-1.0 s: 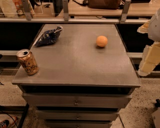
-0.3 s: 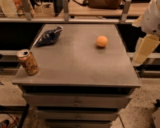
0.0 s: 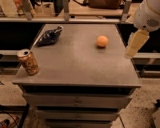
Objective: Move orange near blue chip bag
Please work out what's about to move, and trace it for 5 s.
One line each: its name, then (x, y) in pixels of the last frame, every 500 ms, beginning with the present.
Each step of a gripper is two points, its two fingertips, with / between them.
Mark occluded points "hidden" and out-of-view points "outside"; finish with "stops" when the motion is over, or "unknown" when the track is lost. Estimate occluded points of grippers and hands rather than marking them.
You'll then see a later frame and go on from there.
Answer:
robot gripper: (128, 57)/(126, 22) (119, 51)/(120, 19) (113, 46)/(116, 17) (109, 45)/(113, 18) (105, 45)/(109, 20) (102, 47)/(106, 23) (100, 48)/(105, 26) (100, 50)/(104, 28) (100, 51)/(104, 30) (98, 50)/(101, 34) (98, 47)/(100, 37)

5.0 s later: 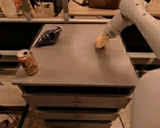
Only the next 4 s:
orange: (102, 41) (101, 41) (101, 41) (98, 39) (86, 32) (79, 32) (71, 32) (69, 34) (68, 36)
robot gripper: (98, 47)/(100, 37) (97, 47)/(99, 38) (97, 47)/(99, 38) (94, 45)/(96, 35) (83, 38)/(85, 27) (76, 38)/(78, 28) (68, 38)/(70, 28) (66, 40)/(68, 30) (65, 42)/(68, 32)

